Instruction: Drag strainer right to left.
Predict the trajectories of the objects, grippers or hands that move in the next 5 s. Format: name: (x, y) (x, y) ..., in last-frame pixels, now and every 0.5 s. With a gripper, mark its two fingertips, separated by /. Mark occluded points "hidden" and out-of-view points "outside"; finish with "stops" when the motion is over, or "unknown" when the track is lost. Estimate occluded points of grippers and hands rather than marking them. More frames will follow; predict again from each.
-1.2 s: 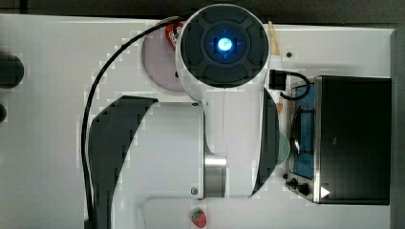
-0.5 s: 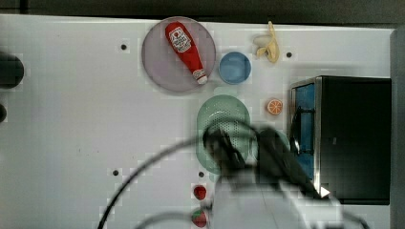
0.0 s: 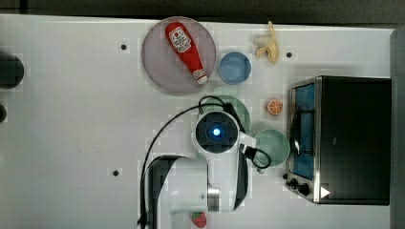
green oval strainer: (223, 135) (223, 134) (222, 133) (210, 133) (194, 138) (172, 138) (150, 137) (127, 135) (111, 133) (98, 130) (89, 128)
gripper: (219, 160)/(207, 132) (211, 158)/(206, 132) (204, 144)/(202, 119) (190, 147)/(186, 122) (177, 155)/(174, 130) (157, 149)/(159, 123) (131, 148)/(132, 123) (108, 145)/(110, 120) (95, 140)/(97, 115) (82, 136)/(86, 111) (71, 141)/(72, 115)

